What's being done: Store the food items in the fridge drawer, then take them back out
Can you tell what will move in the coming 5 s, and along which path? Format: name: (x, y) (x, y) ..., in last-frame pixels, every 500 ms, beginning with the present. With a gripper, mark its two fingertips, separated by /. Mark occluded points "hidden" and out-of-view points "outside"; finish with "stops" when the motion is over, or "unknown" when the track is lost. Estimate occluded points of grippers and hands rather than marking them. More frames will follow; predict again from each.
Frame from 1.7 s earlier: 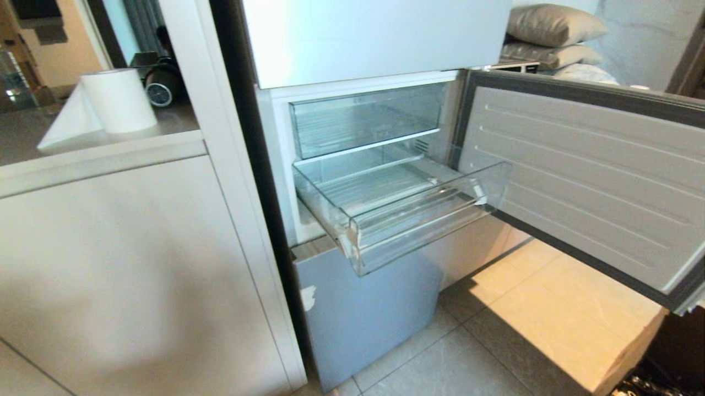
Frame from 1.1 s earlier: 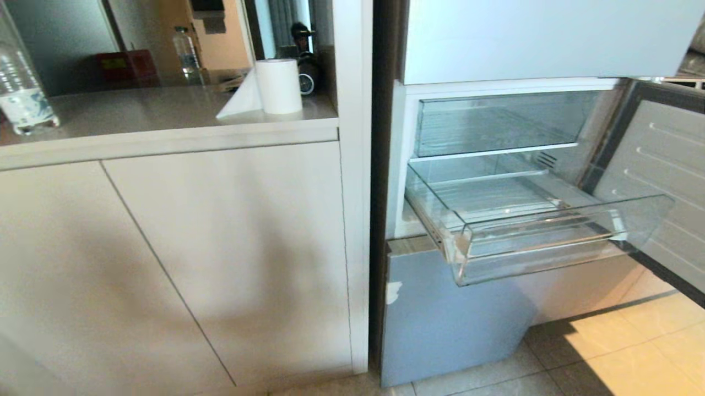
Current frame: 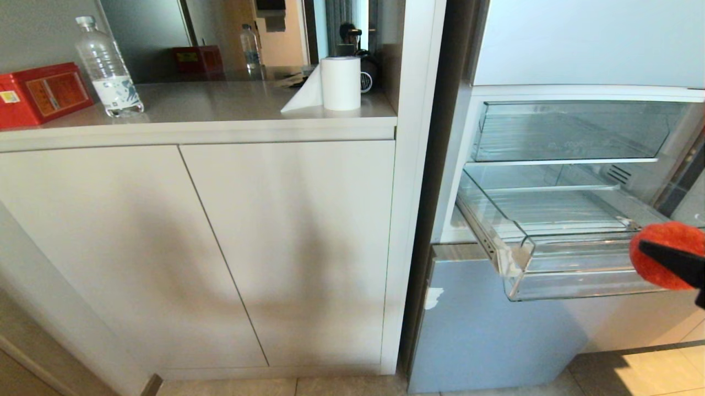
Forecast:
small orange pumpkin: (670, 256) (571, 194) (536, 215) (538, 236) (538, 236) (538, 236) (507, 232) (451, 225) (395, 218) (370, 214) (370, 213)
clear plastic fridge drawer: (586, 227) (586, 227) (586, 227) (586, 227) (586, 227) (586, 227) (552, 222) (488, 214) (424, 206) (396, 201) (395, 201)
silver fridge door: (689, 191) (689, 191) (689, 191) (689, 191) (689, 191) (689, 191) (671, 189) (638, 185) (605, 181) (589, 178) (588, 178)
robot's right gripper: (638, 240)/(682, 238) (547, 177)/(579, 180) (513, 189)/(548, 193) (538, 175)/(568, 180) (647, 267)/(648, 268) outside outside outside outside outside outside

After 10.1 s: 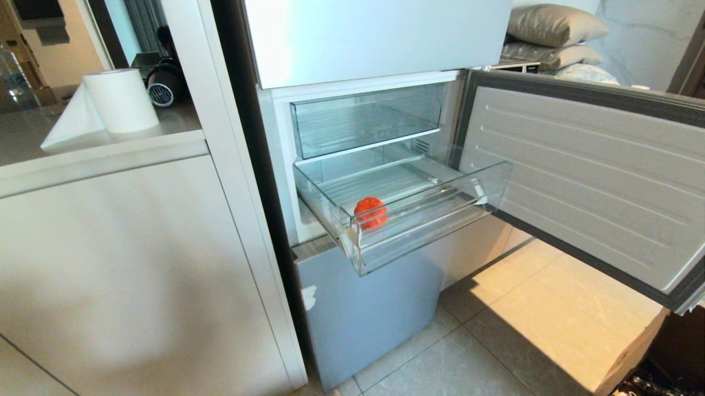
small orange pumpkin: (370, 213) (388, 215) (471, 223) (510, 231) stops
red apple: hidden hidden hidden hidden (696, 285) (643, 215) (588, 191) (565, 205) (559, 221) (552, 234) (547, 230)
clear plastic fridge drawer: (395, 201) (416, 203) (518, 213) (566, 222) (566, 222) (566, 222) (566, 222) (566, 222) (566, 222) (565, 222) (560, 220)
silver fridge door: (588, 178) (602, 183) (655, 185) (675, 189) stops
robot's right gripper: outside outside outside outside outside (608, 183)/(653, 187) (557, 183)/(592, 185) (531, 196)/(567, 198) (539, 180)/(579, 183) (609, 220)/(610, 220) (607, 269)/(608, 269)

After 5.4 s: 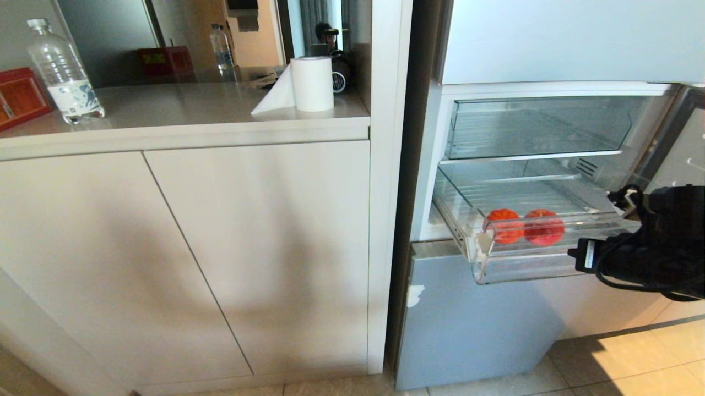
small orange pumpkin: (503, 227) (482, 204) (460, 180) (455, 180) (449, 179) (415, 178) (326, 177) (290, 180) stops
red apple: (543, 228) (518, 202) (493, 177) (486, 178) (478, 179) (442, 178) (351, 174) (316, 176) stops
clear plastic fridge drawer: (556, 218) (540, 201) (524, 185) (517, 184) (510, 183) (472, 181) (370, 175) (332, 175) stops
silver fridge door: (675, 189) (675, 189) (675, 189) (671, 189) (666, 188) (644, 185) (587, 177) (559, 169) stops
robot's right gripper: (563, 249)/(564, 249) (519, 215)/(520, 215) (572, 244)/(573, 244) (704, 348)/outside outside outside outside outside outside outside outside

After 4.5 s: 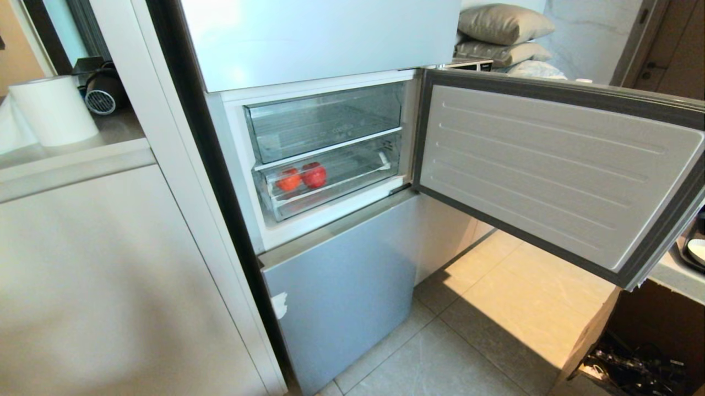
silver fridge door: (557, 168) (557, 168) (557, 168) (557, 168) (557, 168) (557, 168) (559, 171) (560, 181) (550, 189) (499, 190) (419, 187)
robot's right gripper: outside outside outside outside outside outside outside outside outside (590, 151)/(590, 151) (479, 133)/(479, 134)

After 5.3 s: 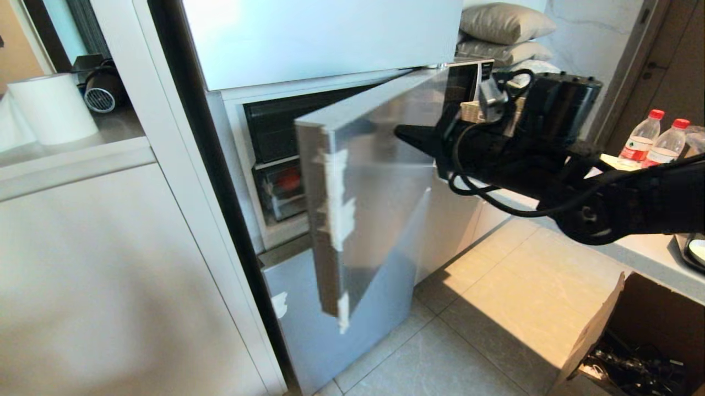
silver fridge door: (377, 185) (334, 164) stops
robot's left gripper: outside outside outside outside outside outside (25, 325)/(27, 324) (132, 195)/(132, 193) (181, 160)/(181, 158) (198, 150)/(198, 149) (215, 154)/(215, 152)
robot's right gripper: (398, 127)/(398, 127) (384, 136)/(385, 137) (561, 226)/(562, 226) outside outside stops

